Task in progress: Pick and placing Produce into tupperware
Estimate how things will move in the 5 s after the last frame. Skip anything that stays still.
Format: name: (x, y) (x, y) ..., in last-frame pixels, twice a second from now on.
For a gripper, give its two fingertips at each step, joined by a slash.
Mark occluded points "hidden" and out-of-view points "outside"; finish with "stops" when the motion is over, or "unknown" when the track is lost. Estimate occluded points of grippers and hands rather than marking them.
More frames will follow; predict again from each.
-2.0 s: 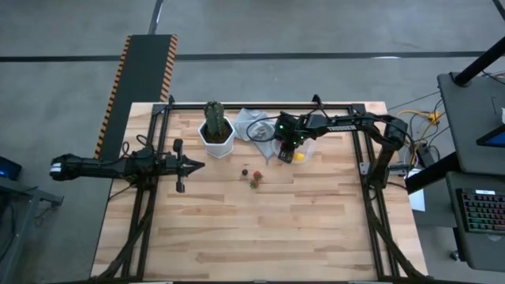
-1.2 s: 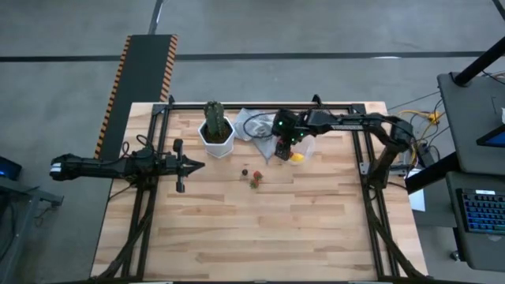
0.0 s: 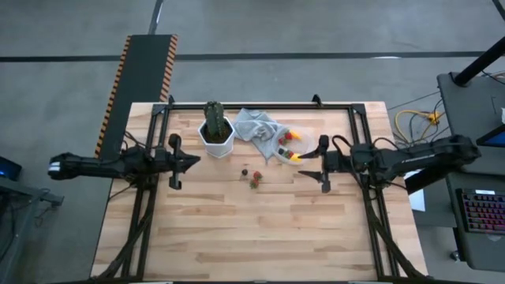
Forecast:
robot's left gripper: (202, 158)/(202, 159) (222, 159)/(222, 168) (239, 167)/(239, 175) (246, 168)/(248, 176) (247, 170)/(249, 177) (247, 169)/(250, 176) (245, 175)/(247, 182) stops

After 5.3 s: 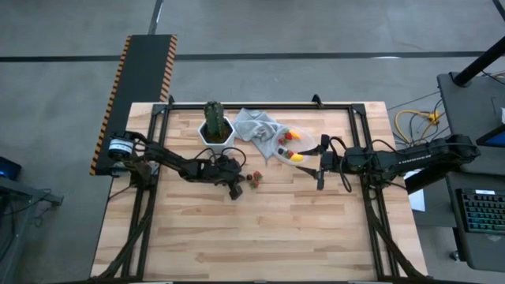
blackberry: (249, 177) (249, 174) (249, 170) (255, 172) stops
robot's left gripper: (247, 180)/(247, 180) (244, 177)/(244, 177) (245, 170)/(245, 170) (252, 171)/(252, 171) stops
robot's right gripper: (296, 166)/(298, 154) (296, 165)/(298, 153) (296, 165)/(299, 151) (283, 173)/(285, 157) (259, 181)/(260, 165) (257, 178)/(258, 163) (256, 178)/(257, 164) (256, 176)/(257, 166) stops

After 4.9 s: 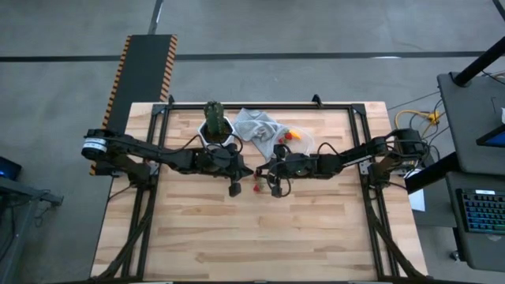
blackberry: (259, 172) (260, 170) (267, 160) (286, 141) (300, 139) hidden hidden hidden (296, 148) hidden hidden
robot's left gripper: (254, 172)/(254, 172) (254, 170)/(254, 179) (248, 164)/(248, 176) (239, 159)/(239, 171) stops
robot's right gripper: (257, 173)/(257, 168) (257, 173)/(257, 168) (263, 162)/(264, 158) (289, 141)/(291, 137) (298, 140)/(300, 137) (296, 146)/(298, 143) (296, 147)/(298, 143) (295, 148)/(298, 143) (293, 146)/(297, 140) (285, 148)/(287, 141) (280, 177)/(280, 170)

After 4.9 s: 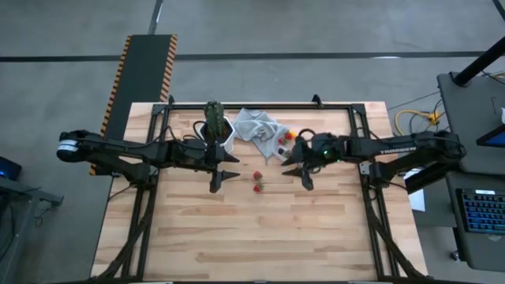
red strawberry: (258, 188) (258, 188) (258, 188) (258, 188) (258, 188) (258, 188) (258, 188) (257, 185) (258, 175) (264, 166) (272, 153)
robot's right gripper: (283, 172)/(282, 165) (269, 187)/(269, 180) (264, 189)/(264, 183) (263, 186)/(263, 180) (262, 187)/(262, 181) (262, 187)/(262, 182) (262, 184)/(262, 184) (261, 183)/(261, 183) (264, 172)/(264, 172) (272, 165)/(272, 165) (277, 153)/(277, 153)

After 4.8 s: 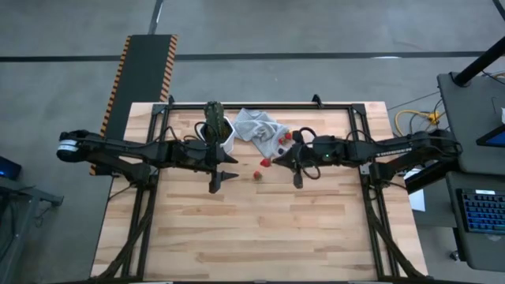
red strawberry: (266, 163) (282, 139) (289, 135) (295, 135) (298, 136) (298, 138) hidden hidden hidden (293, 142) hidden
robot's right gripper: (273, 161)/(273, 161) (288, 141)/(288, 141) (294, 136)/(294, 136) (297, 138)/(297, 138) (301, 135)/(301, 135) (301, 140)/(301, 140) (296, 139)/(296, 139) (296, 140)/(296, 140) (295, 140)/(295, 140) (294, 142)/(296, 140) (284, 141)/(288, 135)

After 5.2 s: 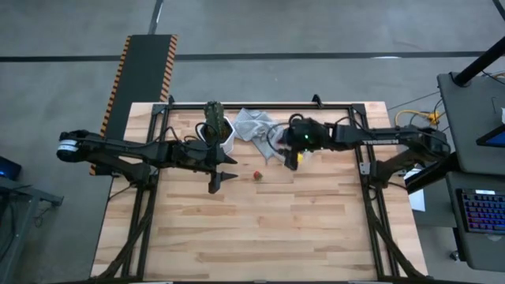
robot's right gripper: (276, 149)/(278, 142) (266, 172)/(266, 164) (259, 178)/(260, 170) (256, 177)/(257, 168) (258, 178)/(259, 167) (257, 177)/(258, 167) (254, 180)/(255, 170) (255, 179)/(256, 169) stops

